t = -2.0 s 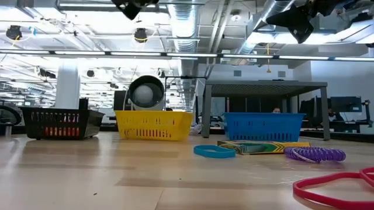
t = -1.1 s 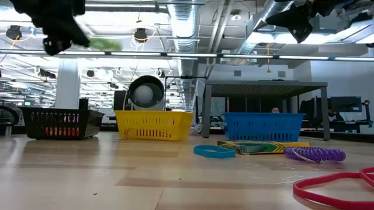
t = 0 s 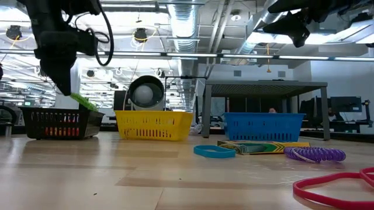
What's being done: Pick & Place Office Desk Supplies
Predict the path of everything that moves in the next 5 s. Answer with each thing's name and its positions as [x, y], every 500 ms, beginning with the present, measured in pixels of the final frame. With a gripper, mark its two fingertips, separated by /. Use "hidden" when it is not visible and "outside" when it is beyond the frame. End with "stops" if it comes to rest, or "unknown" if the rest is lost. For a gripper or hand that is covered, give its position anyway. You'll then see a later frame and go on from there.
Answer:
green coiled band: [84, 103] [75, 110] hidden hidden hidden hidden hidden hidden hidden hidden hidden
robot's left gripper: [68, 95]/[68, 95] [60, 104]/[62, 103] [62, 103]/[66, 100] [60, 73]/[51, 64] outside outside outside outside outside outside [76, 31]/[76, 31]
robot's right gripper: [268, 12]/[263, 31] [268, 13]/[263, 31] [268, 14]/[263, 32] [268, 15]/[264, 33] [266, 16]/[263, 35] [265, 18]/[263, 36] stops

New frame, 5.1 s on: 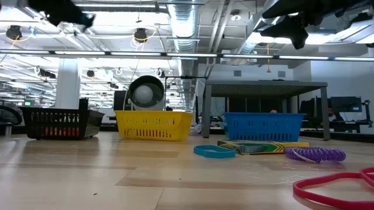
blue rubber wristband: [88, 23] [122, 29] [148, 45] [160, 74] [160, 95] [147, 101] hidden hidden hidden hidden hidden
robot's left gripper: [92, 24]/[92, 24] [131, 25]/[131, 25] [152, 49]/[152, 49] [159, 89]/[159, 89] [156, 98]/[156, 98] [156, 98]/[158, 96] [169, 80]/[171, 71] outside [54, 16]/outside outside outside
robot's right gripper: [261, 18]/[260, 34] [258, 17]/[257, 31] [258, 17]/[257, 32] [258, 21]/[257, 36] [257, 23]/[256, 37] stops

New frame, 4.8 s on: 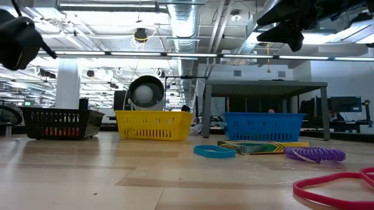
long tan rubber band: hidden hidden hidden hidden hidden hidden hidden hidden hidden [25, 88] [136, 63]
robot's left gripper: outside outside outside outside outside outside outside outside outside [58, 49]/[58, 49] [127, 21]/[127, 21]

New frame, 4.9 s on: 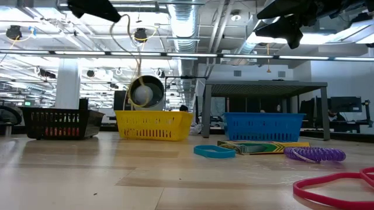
long tan rubber band: [133, 61] [145, 70] [141, 85] [146, 93] [152, 101] [155, 102] hidden hidden hidden hidden hidden
robot's left gripper: [121, 20]/[121, 20] [144, 28]/[144, 28] [150, 45]/[150, 45] [151, 63]/[151, 63] [154, 76]/[154, 76] [154, 77]/[156, 75] [148, 84]/[151, 79] [163, 53]/[164, 38] [174, 57]/[174, 44] [181, 95]/[182, 85] [186, 99]/[189, 91]
robot's right gripper: [256, 18]/[255, 34] [256, 18]/[255, 34] [256, 18]/[255, 34] [256, 19]/[255, 34] [256, 19]/[255, 34] [257, 19]/[256, 35] [261, 13]/[258, 33] [279, 44]/[284, 65] [294, 57]/[304, 78] [316, 100]/[325, 116] [307, 122]/[318, 134]

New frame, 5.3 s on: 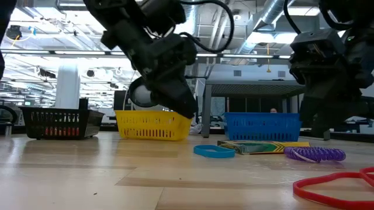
blue rubber wristband: [214, 152] [214, 152] [214, 152] [214, 152] [214, 152] [214, 152] [219, 145] [224, 140] [226, 141] [228, 143] [230, 145]
robot's left gripper: [193, 116]/[196, 109] [198, 126]/[201, 120] [196, 122]/[198, 117] [203, 113]/[203, 109] [206, 131]/[206, 133] [213, 130]/[212, 132] [214, 138]/[213, 142] [217, 140]/[217, 144] [221, 136]/[221, 138] [222, 134]/[222, 136] [219, 135]/[219, 138]
robot's right gripper: [302, 122]/[313, 134] [303, 139]/[315, 151] [298, 139]/[310, 151] [297, 138]/[309, 151] [295, 136]/[307, 149] [298, 137]/[310, 150] [297, 136]/[309, 150] [296, 136]/[308, 149] [294, 133]/[306, 147] stops

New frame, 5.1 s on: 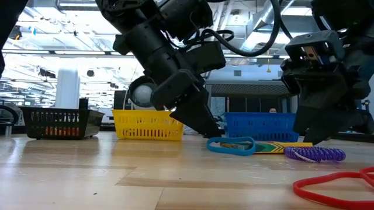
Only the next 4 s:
blue rubber wristband: [231, 146] [233, 146] [230, 146] [232, 146] [233, 146] [231, 146] [229, 146] [222, 143] [223, 146]
purple coiled keychain: [315, 155] [315, 155] [315, 155] [318, 155] [321, 155] [323, 155] [324, 156] [327, 157] [329, 157]
robot's right gripper: [298, 135]/[307, 147] [302, 138]/[313, 151] [298, 125]/[310, 140] [305, 135]/[316, 147] [301, 140]/[313, 152] [299, 139]/[311, 151] [290, 131]/[301, 145] [286, 146]/[297, 158] [292, 149]/[292, 149]

